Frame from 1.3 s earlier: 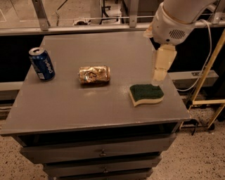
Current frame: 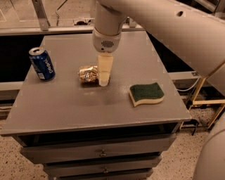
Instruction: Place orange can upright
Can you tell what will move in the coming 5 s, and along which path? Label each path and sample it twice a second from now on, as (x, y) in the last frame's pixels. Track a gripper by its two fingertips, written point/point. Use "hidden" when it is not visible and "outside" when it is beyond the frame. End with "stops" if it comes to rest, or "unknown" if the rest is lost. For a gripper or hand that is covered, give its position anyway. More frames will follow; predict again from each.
orange can: (94, 75) (94, 75) (94, 75) (94, 75) (95, 71) (98, 64) (100, 61) (100, 59) (100, 52) (101, 48) (101, 48)
robot gripper: (103, 85)/(104, 64) (100, 90)/(101, 68) (100, 89)/(101, 71) (100, 85)/(101, 72) (102, 80)/(102, 69) (107, 73)/(106, 62) (110, 69)/(108, 58) (111, 66)/(107, 55) (112, 58)/(105, 47) (112, 54)/(103, 41) (112, 54)/(103, 41)

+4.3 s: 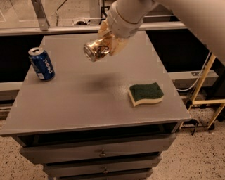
orange can: (101, 47) (101, 48) (101, 48) (99, 46) (99, 43) (100, 45) (98, 47) (99, 41) (98, 38) (105, 36) (111, 37)
robot gripper: (112, 53)/(103, 41) (112, 54)/(103, 41) (112, 54)/(103, 41) (110, 51)/(99, 38) (110, 46)/(96, 33) (110, 46)/(96, 33) (108, 47)/(93, 34) (107, 40)/(94, 27) (104, 34)/(92, 22) (110, 32)/(99, 23) (110, 31)/(103, 26)

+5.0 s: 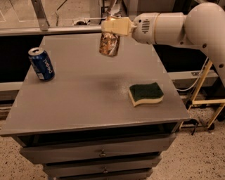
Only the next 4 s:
orange can: (111, 37) (111, 38) (110, 39) (109, 42) (107, 48) (106, 53) (105, 55) (107, 57) (108, 58)
robot gripper: (110, 31)/(103, 26) (108, 30)/(102, 31) (107, 30)/(101, 35) (106, 33)/(100, 40) (105, 40)/(99, 49) (104, 45)/(98, 54) (104, 47)/(98, 56) (106, 47)/(98, 59) (111, 43)/(99, 67)

